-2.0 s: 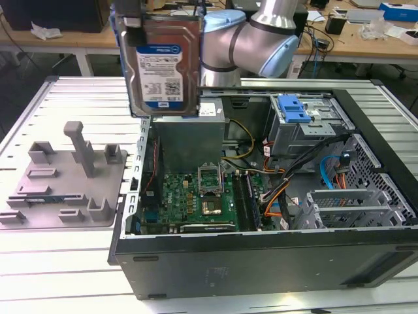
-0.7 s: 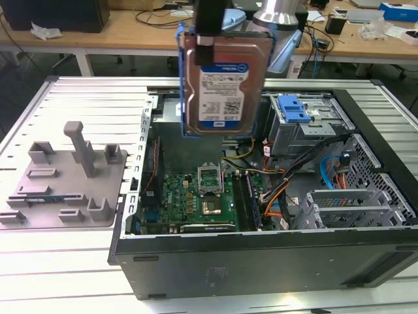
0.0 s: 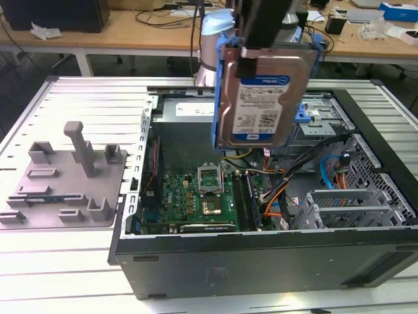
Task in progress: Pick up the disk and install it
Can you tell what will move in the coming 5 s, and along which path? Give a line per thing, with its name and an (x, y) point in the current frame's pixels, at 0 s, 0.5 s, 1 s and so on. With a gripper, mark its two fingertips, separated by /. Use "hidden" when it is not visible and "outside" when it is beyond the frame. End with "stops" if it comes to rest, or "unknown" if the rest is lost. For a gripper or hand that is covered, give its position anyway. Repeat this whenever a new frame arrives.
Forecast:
hard disk in blue caddy: (261, 94) (279, 100) (287, 103) (289, 104) (289, 104) (289, 104) (296, 108) (305, 113) (315, 118) (330, 122) (345, 126)
gripper: (238, 65)/(241, 76) (257, 70)/(262, 82) (268, 73)/(273, 85) (268, 73)/(274, 85) (268, 73)/(274, 85) (268, 73)/(274, 85) (269, 73)/(275, 86) (281, 80)/(288, 93) (293, 85)/(301, 98) (308, 88)/(317, 102) (323, 90)/(334, 104)

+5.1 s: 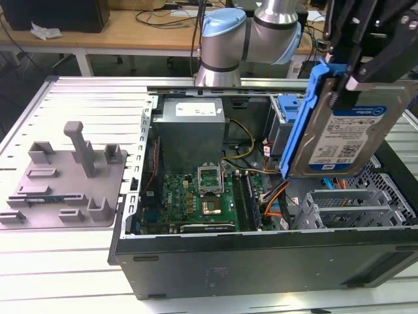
hard disk in blue caddy: (347, 126) (358, 128) (369, 129) (380, 131) (382, 132) (383, 132) (383, 132) (383, 133) (382, 135) (382, 139) (381, 141)
gripper: (327, 90)/(337, 105) (339, 91)/(350, 106) (358, 93)/(370, 108) (370, 95)/(383, 110) (374, 97)/(387, 112) (374, 98)/(387, 112) (374, 98)/(387, 112) (374, 98)/(387, 112) (373, 100)/(387, 115) (373, 104)/(386, 119) (373, 108)/(386, 123)

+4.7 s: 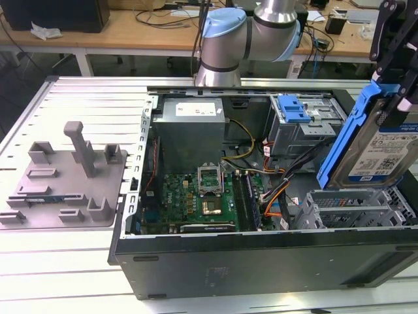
hard disk in blue caddy: (381, 140) (380, 142) (379, 145) (378, 147) (376, 149) (375, 152) (374, 155) (373, 159) (371, 161) (370, 164) (368, 167)
gripper: (373, 106)/(386, 121) (373, 110)/(386, 125) (372, 113)/(384, 128) (370, 116)/(382, 130) (369, 118)/(381, 133) (367, 120)/(379, 135) (366, 123)/(377, 138) (366, 127)/(378, 142) (364, 131)/(375, 146) (362, 134)/(373, 150) (361, 138)/(371, 153)

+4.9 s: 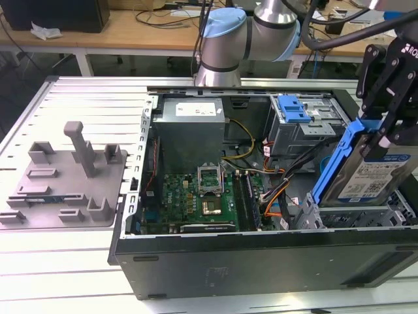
hard disk in blue caddy: (368, 166) (366, 170) (363, 174) (361, 177) (352, 191) (344, 204) (336, 218) stops
gripper: (361, 137)/(372, 152) (359, 141)/(370, 156) (357, 146)/(367, 161) (355, 150)/(365, 166) (353, 156)/(363, 171) (351, 157)/(363, 176) (349, 155)/(364, 179) (349, 155)/(364, 179) (349, 155)/(364, 179) (349, 155)/(364, 179) (346, 150)/(361, 172)

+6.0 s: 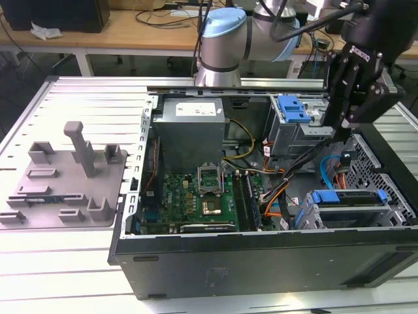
gripper: (330, 125)/(340, 138) (334, 121)/(344, 133) (345, 122)/(355, 133) (351, 121)/(363, 132) (355, 125)/(368, 136) (366, 131)/(381, 139) (369, 133)/(383, 141) (371, 133)/(384, 141) (367, 135)/(377, 143) (364, 131)/(374, 138) (357, 130)/(366, 136)

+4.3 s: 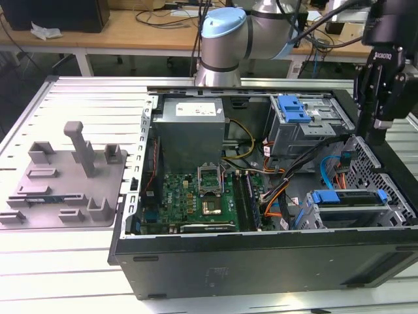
gripper: (365, 134)/(375, 141) (358, 128)/(368, 134) (356, 131)/(365, 137) (352, 129)/(362, 134) (351, 128)/(361, 133) (345, 131)/(354, 136) (345, 135)/(353, 140) (347, 138)/(356, 144) (351, 144)/(360, 150) (348, 148)/(356, 154) (348, 149)/(354, 153)

